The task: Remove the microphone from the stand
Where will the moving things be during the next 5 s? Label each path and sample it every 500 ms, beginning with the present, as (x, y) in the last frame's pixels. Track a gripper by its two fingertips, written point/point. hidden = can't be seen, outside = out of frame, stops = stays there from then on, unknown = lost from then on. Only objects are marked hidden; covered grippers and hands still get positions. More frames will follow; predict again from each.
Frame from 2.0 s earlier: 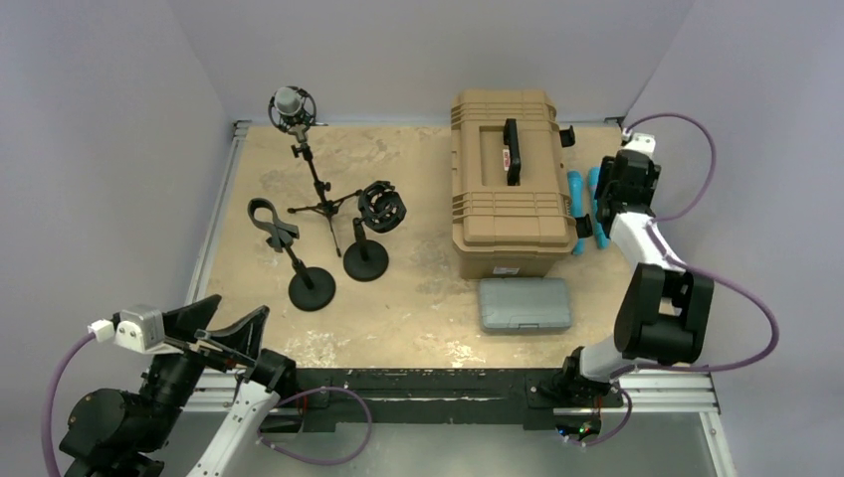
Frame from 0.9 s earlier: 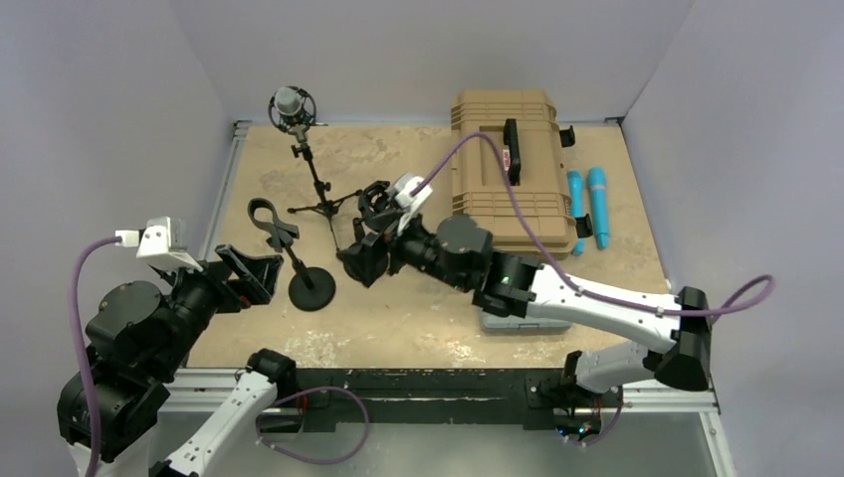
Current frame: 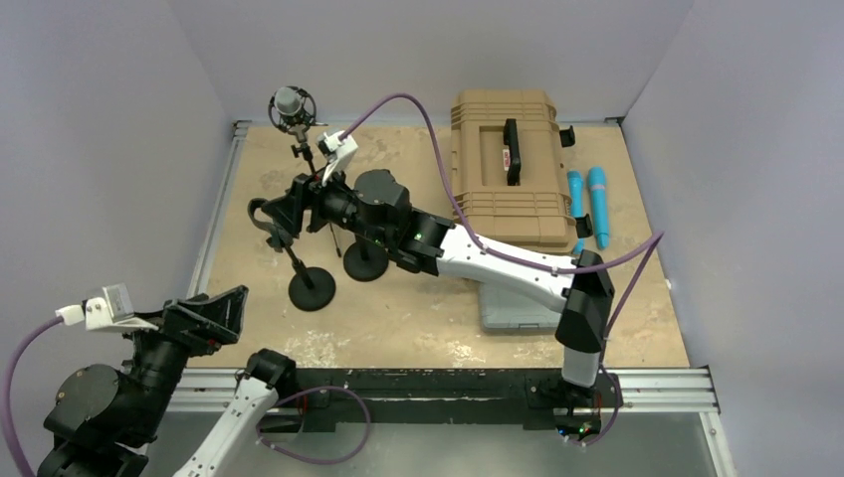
robot's left gripper: (207, 293)/(243, 286) (212, 295)/(248, 289) (223, 293)/(259, 288) (225, 294)/(261, 288) (226, 294)/(262, 288) (239, 287)/(275, 281) (222, 294)/(255, 284) (216, 309)/(249, 299) stops
robot's right gripper: (262, 208)/(283, 194) (261, 219)/(273, 212) (271, 223)/(280, 217) (276, 233)/(286, 227) (280, 243)/(299, 231) (300, 237)/(336, 210) (281, 278)/(317, 245) (270, 262)/(303, 229) (273, 260)/(300, 221) (275, 246)/(291, 212) (290, 248)/(296, 235)

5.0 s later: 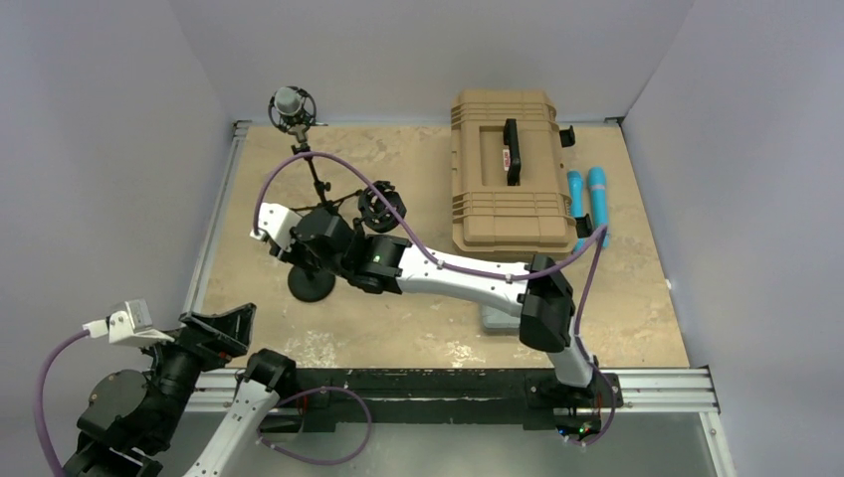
grey microphone: (293, 112) (293, 112) (293, 112) (293, 112) (293, 112) (293, 112) (293, 112) (286, 118) (285, 131) (259, 170) (250, 184)
black tripod stand with shock mount: (313, 175) (313, 175) (313, 175) (313, 175) (313, 175) (313, 175) (313, 175) (307, 182) (303, 200) (287, 230) (280, 239)
round-base stand with clip: (305, 269) (331, 278) (370, 275) (385, 271) stops
robot's left gripper: (217, 315)/(251, 304) (222, 312)/(256, 301) (235, 304)/(269, 294) (262, 283)/(299, 271) (280, 200)/(322, 183) (281, 164)/(316, 147) (299, 159)/(319, 148) (296, 157)/(307, 152) (292, 171)/(304, 167) (277, 212)/(290, 210) (255, 228)/(284, 222)
robot's right gripper: (290, 248)/(296, 235) (324, 257)/(331, 246) (370, 255)/(378, 244) (377, 253)/(387, 241) (357, 262)/(386, 231) (377, 247)/(412, 213) (363, 254)/(396, 221) (355, 259)/(390, 227) (318, 252)/(353, 220) (305, 271)/(336, 237) (292, 285)/(315, 247)

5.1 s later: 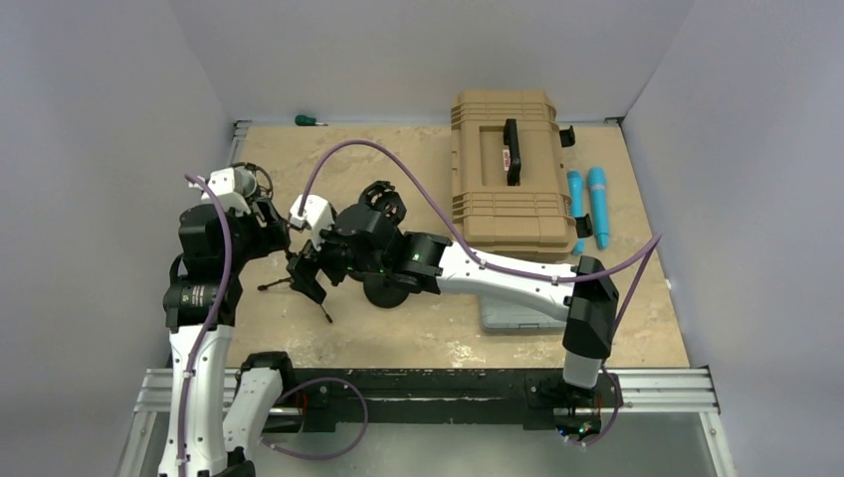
round-base stand with clip: (385, 271) (385, 271) (385, 271) (385, 271) (385, 271) (385, 271) (385, 271) (385, 271) (385, 271) (388, 269) (399, 260)
robot's left gripper: (253, 229)/(286, 223) (220, 210)/(265, 198) (202, 177)/(245, 160) (197, 188)/(241, 171) (199, 185)/(243, 170) (201, 185)/(245, 170) stops
robot's right gripper: (292, 285)/(313, 247) (302, 266)/(316, 230) (299, 269)/(305, 236) (299, 268)/(301, 242) (300, 263)/(304, 237) (280, 246)/(297, 217) (264, 242)/(288, 218) (298, 294)/(317, 271) (343, 311)/(344, 310) (354, 305)/(355, 304) (375, 290)/(376, 289)

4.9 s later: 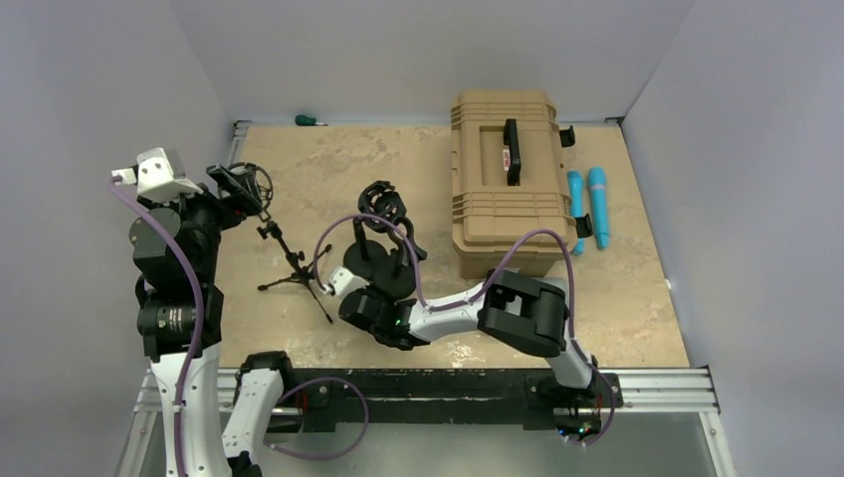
grey microphone: (251, 184) (251, 184) (251, 184) (251, 184) (251, 184) (251, 184) (251, 184) (263, 178) (282, 171) (274, 165) (274, 164)
black tripod stand with shock mount: (280, 240) (280, 240) (280, 240) (280, 240) (280, 240) (280, 240) (280, 240) (290, 234) (300, 227) stops
round-base stand with clip: (397, 262) (413, 247) stops
robot's right gripper: (374, 292)/(374, 291) (387, 282)/(388, 281) (369, 295)/(375, 286) (305, 300)/(315, 265) (296, 268)/(299, 238) (302, 265)/(303, 256) (299, 264)/(300, 253) (309, 258)/(311, 252) (318, 249)/(321, 244) (320, 253)/(327, 242) (307, 256)/(324, 228)

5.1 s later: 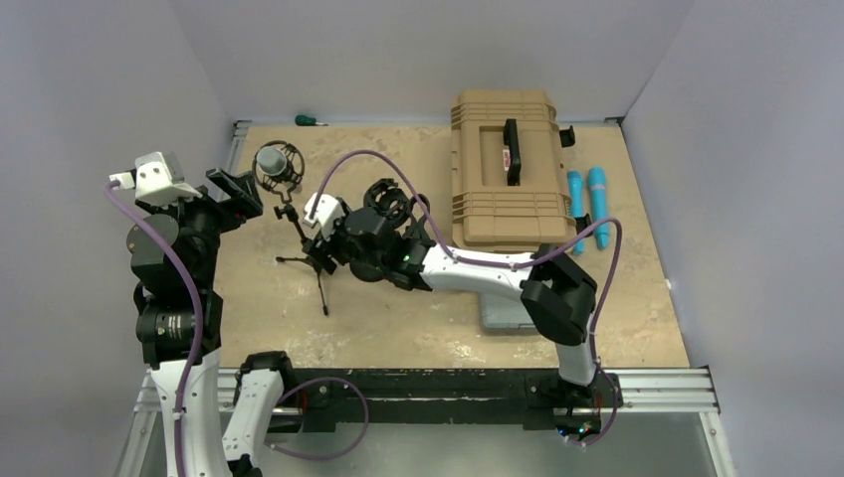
robot's left gripper: (206, 186)/(249, 172) (206, 186)/(249, 172) (206, 186)/(249, 172) (206, 186)/(249, 172) (206, 186)/(249, 172) (206, 186)/(249, 172) (222, 177)/(265, 165) (238, 167)/(280, 158) (252, 162)/(289, 158) (264, 159)/(288, 159) (257, 150)/(282, 150)
robot's right gripper: (310, 250)/(327, 223) (309, 245)/(319, 226) (311, 248)/(318, 234) (311, 248)/(314, 242) (313, 248)/(317, 241) (313, 253)/(324, 237) (311, 259)/(333, 229) (348, 265)/(372, 235) (362, 267)/(387, 238) (362, 268)/(386, 240) (377, 261)/(404, 233)

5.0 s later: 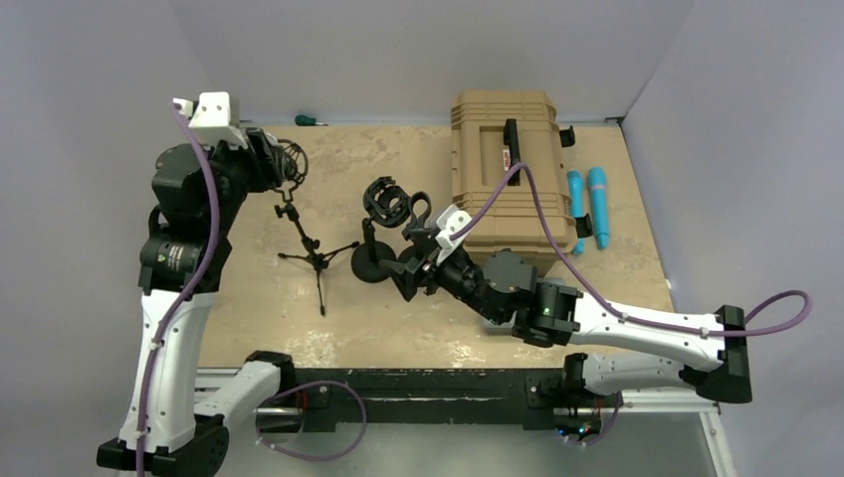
grey microphone: (273, 154) (288, 176) (339, 235) (368, 276) (393, 256) (510, 181) (609, 125) (638, 111) (636, 145) hidden hidden
robot's left gripper: (252, 147)/(278, 147) (207, 151)/(236, 152) (331, 223)/(340, 228) (338, 265)/(343, 275) (342, 249)/(350, 260) (266, 186)/(304, 199) (290, 162)/(329, 168) (278, 157)/(320, 172) (288, 158)/(327, 176) (287, 151)/(321, 162) (285, 151)/(319, 164)
robot's right gripper: (381, 260)/(408, 232) (413, 249)/(443, 222) (396, 281)/(414, 234) (371, 308)/(380, 280) (387, 294)/(393, 278) (487, 201)/(504, 196) (592, 138)/(610, 141) (637, 145)/(652, 147) (624, 192)/(637, 194) (617, 199)/(629, 200) (610, 200)/(623, 200)

